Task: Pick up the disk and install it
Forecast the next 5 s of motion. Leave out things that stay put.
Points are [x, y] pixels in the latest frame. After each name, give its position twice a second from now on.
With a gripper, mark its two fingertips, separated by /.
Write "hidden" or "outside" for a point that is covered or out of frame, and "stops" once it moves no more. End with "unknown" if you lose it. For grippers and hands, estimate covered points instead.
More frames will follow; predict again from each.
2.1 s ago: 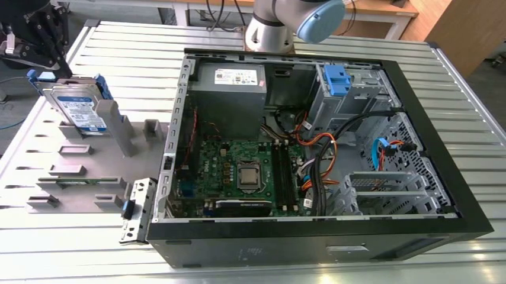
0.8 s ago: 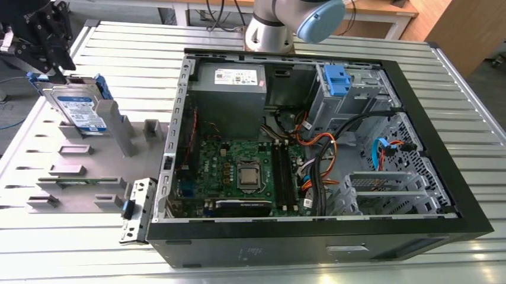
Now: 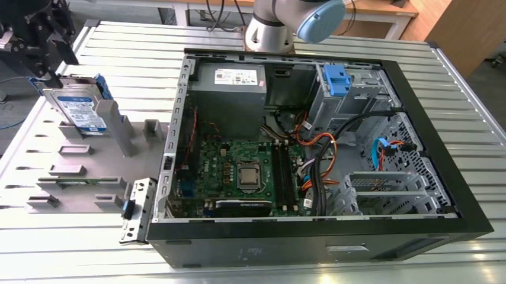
black robot gripper: [58, 87]/[74, 64] [59, 89]/[75, 66] [60, 91]/[75, 67] [61, 93]/[76, 69] [64, 96]/[77, 73] [66, 100]/[79, 77] [66, 100]/[80, 78] [67, 100]/[80, 79] [68, 98]/[78, 82] stops

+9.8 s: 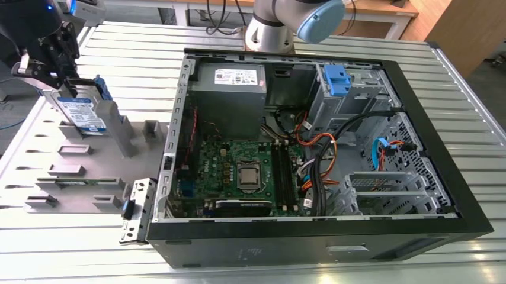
black robot gripper: [70, 97]/[76, 86] [70, 96]/[75, 85] [70, 96]/[75, 85] [70, 95]/[75, 84] [69, 95]/[75, 84] [69, 94]/[74, 83] [68, 94]/[74, 83] [68, 93]/[74, 82] [68, 93]/[74, 82] [66, 91]/[72, 80] [65, 88]/[70, 77]

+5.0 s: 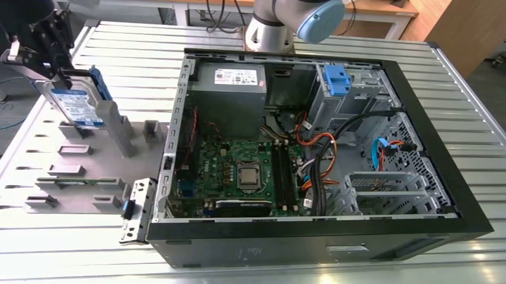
hard disk in blue caddy: [77, 99] [76, 98] [75, 97] [75, 96] [74, 95] [73, 93] [72, 91] [71, 89] [70, 87] stops
black robot gripper: [65, 88]/[70, 77] [63, 87]/[69, 76] [62, 86]/[68, 75] [62, 85]/[68, 74] [62, 83]/[67, 72] [60, 81]/[66, 70] [58, 78]/[65, 68] [57, 76]/[63, 66] [56, 75]/[62, 64] stops

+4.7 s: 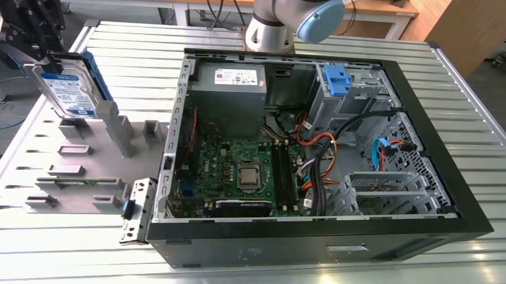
hard disk in blue caddy: [70, 86] [69, 85] [68, 84] [68, 83] [67, 81] [66, 80] [65, 78] [63, 75] [63, 74] stops
black robot gripper: [55, 73]/[62, 62] [54, 72]/[61, 61] [54, 70]/[60, 60] [52, 69]/[58, 58] [51, 66]/[57, 56] [50, 64]/[56, 54] [48, 62]/[55, 52] [46, 58]/[52, 48] [45, 58]/[52, 48] [44, 57]/[51, 46] [43, 54]/[49, 44]

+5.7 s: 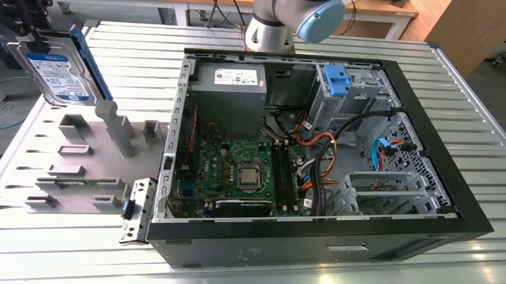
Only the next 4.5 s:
hard disk in blue caddy: [60, 69] [59, 68] [58, 66] [57, 63] [55, 59] [54, 56] [52, 53] [51, 49] [48, 46] [47, 43]
black robot gripper: [41, 52]/[47, 42] [40, 51]/[46, 40] [39, 48]/[45, 38] [36, 44]/[43, 34] [34, 40]/[40, 30] [31, 37]/[38, 26] [29, 33]/[35, 23] [25, 28]/[32, 18] [23, 24]/[29, 15] [21, 21]/[27, 11]

